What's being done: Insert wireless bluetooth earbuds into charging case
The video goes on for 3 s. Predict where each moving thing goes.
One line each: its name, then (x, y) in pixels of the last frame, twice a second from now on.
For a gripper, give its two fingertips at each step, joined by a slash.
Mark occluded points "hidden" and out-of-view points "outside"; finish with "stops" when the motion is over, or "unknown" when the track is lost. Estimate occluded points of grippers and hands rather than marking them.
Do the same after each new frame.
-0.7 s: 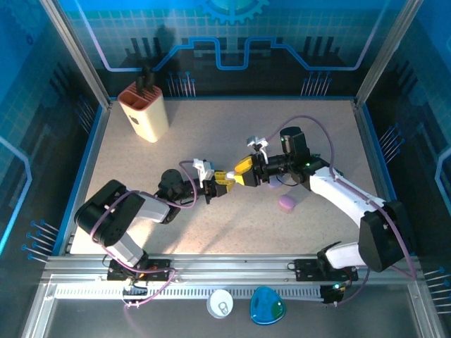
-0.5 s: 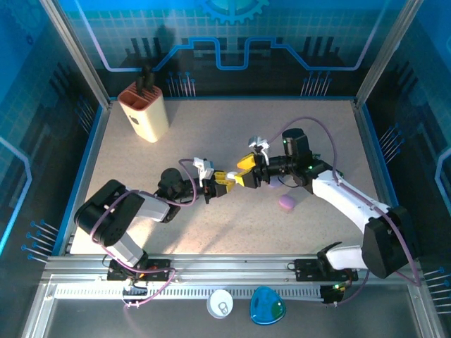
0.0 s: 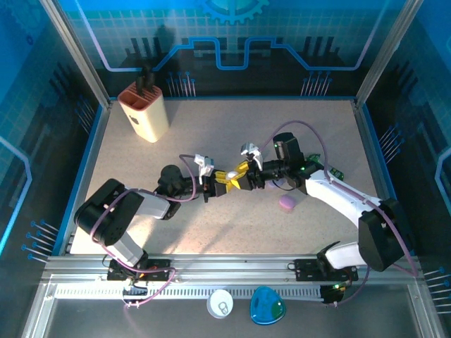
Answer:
white earbud charging case: (232, 177) (233, 175) (235, 179) (235, 188) stops
robot's left gripper: (235, 178)/(235, 181) (228, 171)/(233, 187) (211, 170)/(222, 193) (210, 174)/(221, 197) (172, 157)/(194, 171) (149, 161)/(173, 164) (149, 156)/(172, 157)
robot's right gripper: (232, 179)/(234, 172) (234, 172)/(236, 170) (235, 175)/(238, 174) (234, 182)/(243, 182) (268, 150)/(288, 147) (297, 163)/(321, 163) (295, 158)/(318, 157)

